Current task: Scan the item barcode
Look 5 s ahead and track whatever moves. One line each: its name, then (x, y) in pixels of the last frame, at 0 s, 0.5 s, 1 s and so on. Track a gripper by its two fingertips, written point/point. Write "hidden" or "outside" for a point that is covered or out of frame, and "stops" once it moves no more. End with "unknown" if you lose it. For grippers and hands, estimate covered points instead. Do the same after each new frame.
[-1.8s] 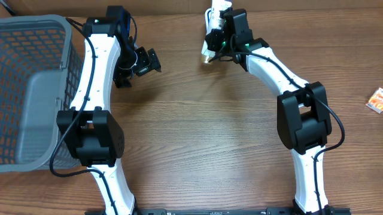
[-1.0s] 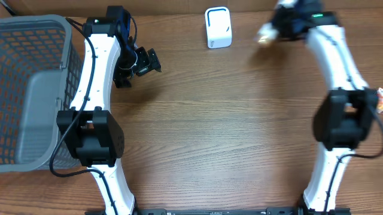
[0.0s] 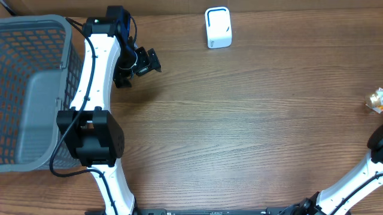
white tube with gold cap: (382, 99) (382, 105) (378, 118) (375, 119) hidden hidden hidden (375, 119) stops
robot's right gripper: outside outside outside outside (325, 89)/(340, 102) (305, 117)/(334, 138) (302, 116)/(331, 137) (288, 110)/(312, 127) (278, 118)/(301, 120) (275, 122)/(303, 118) (275, 125)/(306, 117)

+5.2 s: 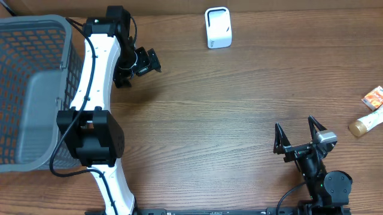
robot's left gripper: (133, 85)/(158, 71) (133, 85)/(158, 71) (133, 85)/(158, 71) (133, 85)/(158, 71) (133, 85)/(158, 71) (133, 84)/(158, 71) (133, 84)/(158, 70) (133, 84)/(158, 70) (133, 84)/(158, 71) (135, 82)/(162, 70) (138, 99)/(169, 98)
robot's right gripper: (277, 124)/(308, 117) (278, 124)/(310, 118) (278, 124)/(310, 118) (278, 124)/(310, 118) (283, 122)/(315, 119) stops

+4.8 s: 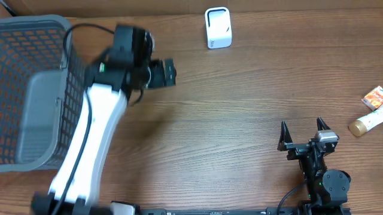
robot's left gripper: (141, 79)/(172, 75) (131, 119)/(162, 120) (125, 135)/(156, 136) (116, 134)/(146, 132) (108, 123)/(139, 121) (112, 127)/(141, 125) (109, 127)/(140, 125) (108, 127)/(140, 125) (105, 128)/(137, 125) stops

